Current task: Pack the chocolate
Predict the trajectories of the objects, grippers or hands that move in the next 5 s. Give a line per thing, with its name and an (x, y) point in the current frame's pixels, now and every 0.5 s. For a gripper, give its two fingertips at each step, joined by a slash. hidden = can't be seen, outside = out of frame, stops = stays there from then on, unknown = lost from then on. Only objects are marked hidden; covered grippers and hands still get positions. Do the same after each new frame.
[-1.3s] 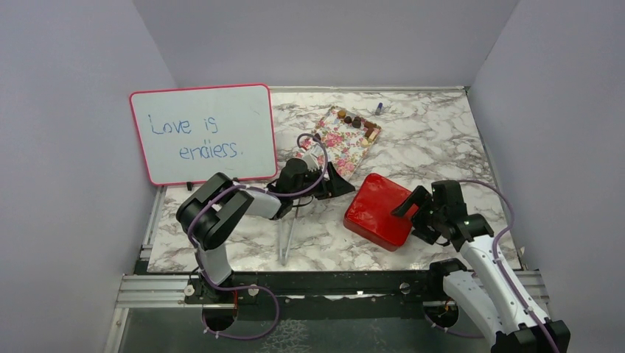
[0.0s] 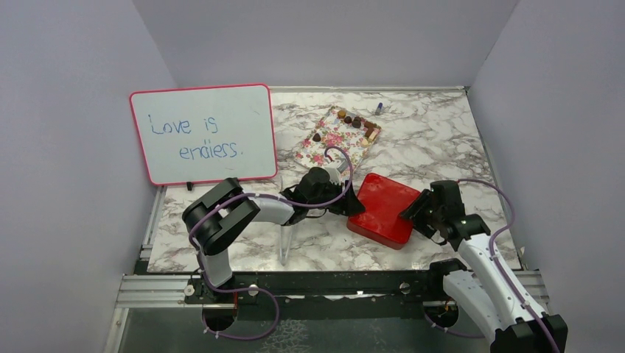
red square tin box: (384, 211) (385, 211) (385, 210) (385, 208) (386, 207) (386, 207) (386, 207) (386, 207) (387, 208) (394, 214) (407, 223)
robot's left gripper: (355, 206)/(365, 208) (355, 198)/(366, 202) (358, 189)/(365, 192) (363, 182)/(368, 184) (365, 178)/(369, 180) (365, 174)/(371, 177) (367, 169)/(372, 171) (367, 168)/(371, 169) (361, 178)/(373, 181) (369, 200)/(375, 201) (376, 216)/(384, 217)
robot's right gripper: (401, 214)/(412, 225) (404, 210)/(416, 222) (408, 211)/(416, 219) (409, 209)/(418, 218) (411, 207)/(420, 215) (413, 204)/(421, 211) (426, 183)/(428, 184) (418, 187)/(419, 187) (418, 173)/(427, 180) (405, 188)/(423, 198) (405, 168)/(418, 172)

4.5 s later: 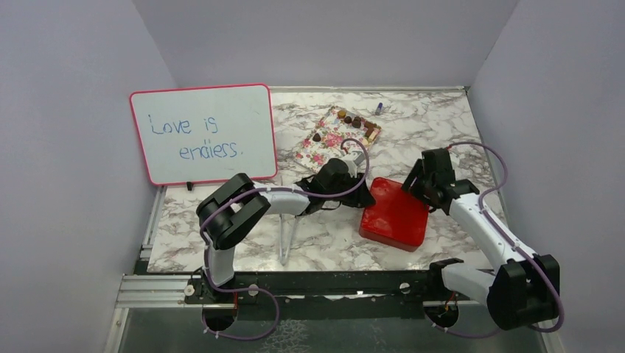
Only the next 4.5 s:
red square tin box: (394, 215) (407, 223) (419, 232) stops
robot's left gripper: (369, 201)/(375, 202) (375, 215)/(383, 217) (341, 180)/(359, 185) (330, 182)/(353, 190) (324, 184)/(348, 191) (322, 181)/(346, 189) (317, 176)/(343, 185) (294, 159)/(322, 171) (283, 164)/(311, 176) (281, 164)/(309, 176)
robot's right gripper: (405, 187)/(422, 197) (405, 168)/(418, 171) (401, 192)/(402, 192) (389, 202)/(389, 203) (400, 192)/(400, 192) (393, 203)/(394, 203) (408, 181)/(409, 181) (406, 188)/(425, 195) (411, 182)/(438, 189) (416, 184)/(443, 185)

